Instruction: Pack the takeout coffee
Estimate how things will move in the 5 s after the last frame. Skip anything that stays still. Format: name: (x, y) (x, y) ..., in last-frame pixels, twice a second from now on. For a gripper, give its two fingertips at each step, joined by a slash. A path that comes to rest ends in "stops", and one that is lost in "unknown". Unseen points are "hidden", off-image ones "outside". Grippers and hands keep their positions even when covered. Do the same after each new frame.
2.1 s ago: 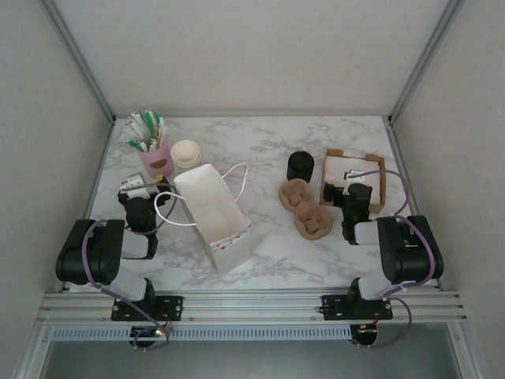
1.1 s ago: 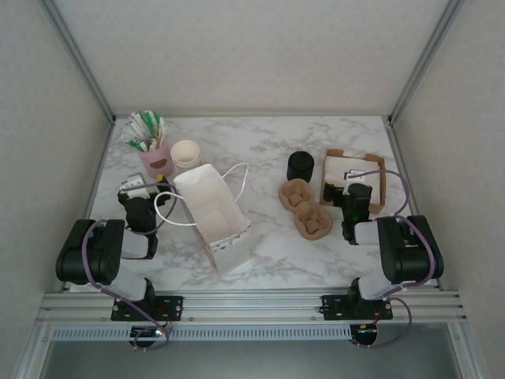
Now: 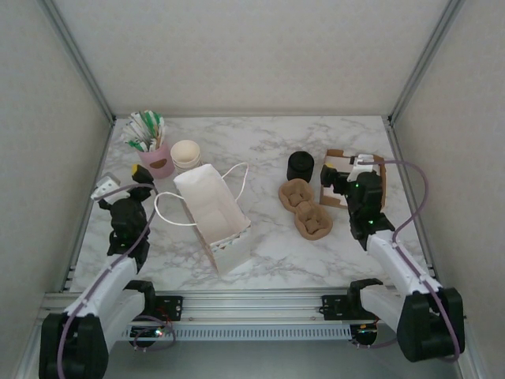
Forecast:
white paper bag: (215, 219) (215, 219) (215, 219) (215, 219) (218, 216) (229, 200) (240, 185) (247, 171) (248, 163) stops
robot's left gripper: (109, 184)/(133, 166) (92, 188)/(109, 166) (104, 186)/(124, 165) (110, 185)/(129, 164) (111, 186)/(129, 165) (111, 186)/(129, 165) (113, 187)/(131, 166) (117, 185)/(136, 165) (129, 182)/(148, 163) (146, 165)/(168, 150) (148, 146)/(164, 138)
robot's right gripper: (329, 165)/(357, 168) (324, 159)/(349, 165) (281, 163)/(301, 162) (245, 199)/(261, 190) (226, 206)/(241, 196) (236, 191)/(238, 191) (258, 170)/(258, 170) (268, 151)/(269, 151) (265, 140)/(272, 141) (259, 138)/(285, 141) (287, 162)/(317, 165)

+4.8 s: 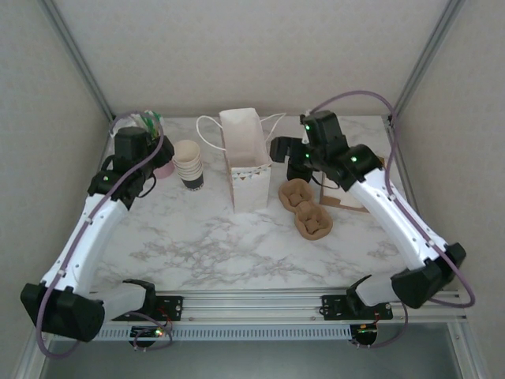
white paper cup: (186, 157) (186, 157) (186, 157) (186, 157) (186, 155) (185, 152) (180, 141) (173, 159) (221, 220) (249, 238) (264, 246)
robot's left gripper: (145, 153)/(163, 143) (159, 149)/(172, 144) (165, 152)/(173, 149) (170, 153)/(173, 151) (171, 152)/(171, 152) (170, 149)/(170, 149) (162, 137)/(162, 137) (153, 156)/(154, 156) (204, 211)/(204, 211) (235, 228)/(235, 228) (254, 235)/(254, 235)
robot's right gripper: (277, 148)/(306, 151) (292, 173)/(322, 175) (292, 173)/(322, 173) (292, 174)/(322, 173) (292, 173)/(322, 173) (292, 173)/(321, 173) (292, 173)/(321, 173) (295, 173)/(325, 175) (305, 171)/(335, 177) (306, 173)/(335, 180) (308, 177)/(337, 184)

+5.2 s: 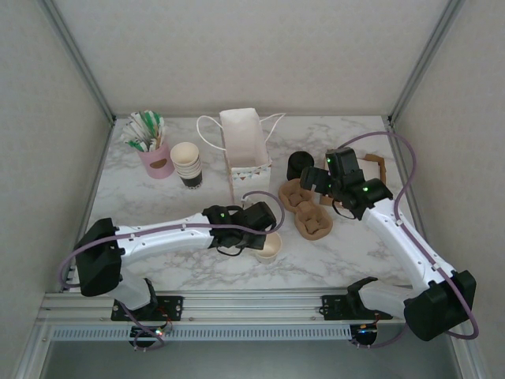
robot's left gripper: (253, 234)/(259, 235) (234, 215)/(263, 218) (207, 219)/(231, 214) (203, 217)/(227, 212) (202, 215)/(225, 210) stops
robot's right gripper: (308, 177)/(337, 184) (303, 178)/(331, 184) (292, 164)/(320, 168) (291, 157)/(318, 161) (291, 157)/(316, 160) (291, 160)/(314, 162) (292, 159)/(313, 161) (292, 160)/(312, 162) (293, 160)/(312, 161) (293, 159)/(312, 160) (296, 156)/(315, 158)

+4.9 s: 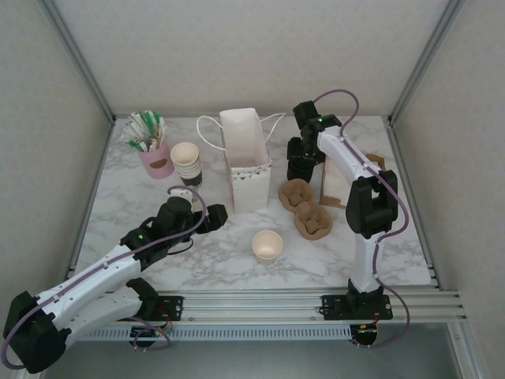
black cup lid: (302, 157) (308, 175) (300, 198) (281, 224) (273, 237) (271, 241) (268, 243) (267, 243) stops
robot's right gripper: (295, 156)/(314, 158) (302, 166)/(322, 168) (294, 195)/(313, 194) (273, 228)/(290, 220) (268, 241)/(285, 229) (264, 244)/(280, 232) (262, 246)/(278, 233) (261, 248)/(277, 235) (259, 248)/(275, 236) stops

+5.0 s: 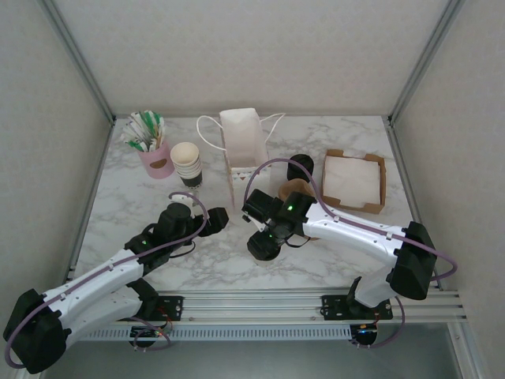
robot's left gripper: (202, 216)/(224, 211) (208, 223)/(224, 219) (217, 235)/(228, 232) (232, 246)/(239, 245) (233, 246)/(240, 244) (229, 244)/(237, 243) (223, 238)/(234, 236) (223, 234)/(236, 232) (227, 231)/(237, 229) (236, 239)/(244, 239) (238, 242)/(245, 242)
robot's right gripper: (258, 251)/(273, 237) (258, 251)/(273, 238) (258, 252)/(273, 239) (258, 253)/(273, 239) (257, 254)/(273, 240) (257, 254)/(272, 240) (253, 253)/(271, 237) (250, 254)/(274, 235) (254, 246)/(278, 230) (274, 247)/(288, 241) (274, 247)/(287, 243)

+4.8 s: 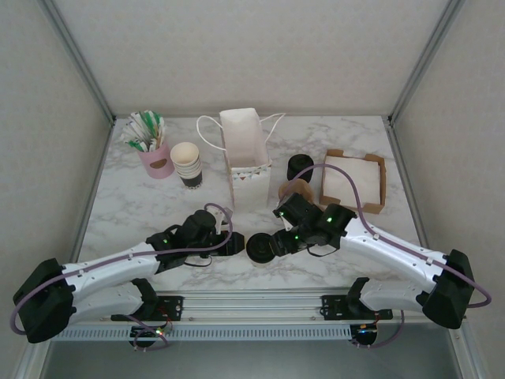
robot's left gripper: (238, 241)/(245, 241) (238, 242)/(245, 241) (234, 239)/(243, 239) (235, 236)/(245, 236) (237, 239)/(248, 239) (219, 215)/(240, 216) (189, 213)/(209, 206) (188, 215)/(210, 208) (194, 214)/(217, 207) (187, 191)/(213, 184) (169, 177)/(197, 168)
robot's right gripper: (276, 247)/(288, 242) (273, 248)/(286, 243) (272, 247)/(286, 243) (271, 247)/(286, 242) (268, 246)/(284, 241) (275, 230)/(301, 221) (310, 220)/(340, 220) (307, 221)/(338, 221) (301, 221)/(331, 222) (296, 209)/(325, 213) (292, 199)/(320, 200)

